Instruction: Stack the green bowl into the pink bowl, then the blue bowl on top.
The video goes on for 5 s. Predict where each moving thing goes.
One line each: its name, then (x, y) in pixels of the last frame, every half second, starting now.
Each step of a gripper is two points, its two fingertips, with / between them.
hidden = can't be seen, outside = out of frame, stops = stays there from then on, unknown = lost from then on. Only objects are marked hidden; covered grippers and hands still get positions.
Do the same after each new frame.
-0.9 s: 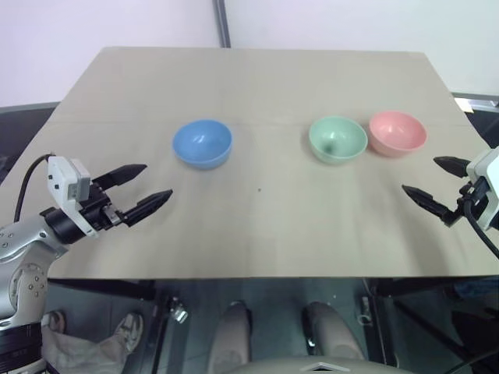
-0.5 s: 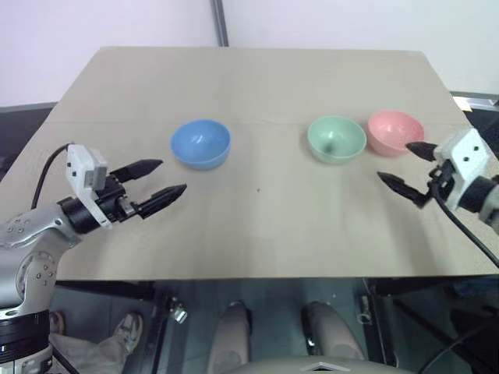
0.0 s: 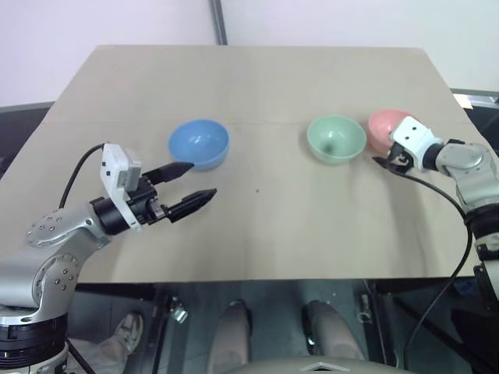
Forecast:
pink bowl: (396, 133) (388, 135) (315, 156) (262, 173) (254, 176) (253, 176) (255, 176) (258, 175) stops
green bowl: (336, 139) (336, 139) (336, 139) (336, 139) (329, 137) (326, 123) (308, 121) (287, 144) (265, 168) (261, 172) (261, 172)
blue bowl: (200, 144) (200, 144) (200, 144) (200, 144) (194, 145) (192, 145) (193, 145) (195, 144) (197, 143) (213, 131) (240, 111)
left gripper: (194, 164)/(218, 189) (191, 171)/(215, 196) (183, 178)/(206, 202) (177, 181)/(201, 205) (188, 178)/(210, 202) (190, 179)/(211, 203) (188, 172)/(206, 197) (185, 159)/(197, 187) (183, 145)/(187, 177) (201, 142)/(205, 168) (230, 137)/(236, 149)
right gripper: (389, 136)/(372, 157) (379, 151)/(369, 162) (311, 176)/(302, 186) (259, 172)/(252, 194) (303, 144)/(297, 167) (317, 141)/(310, 151) (312, 135)/(304, 150) (316, 140)/(304, 164) (320, 145)/(305, 179) (330, 146)/(311, 180) (340, 146)/(319, 179)

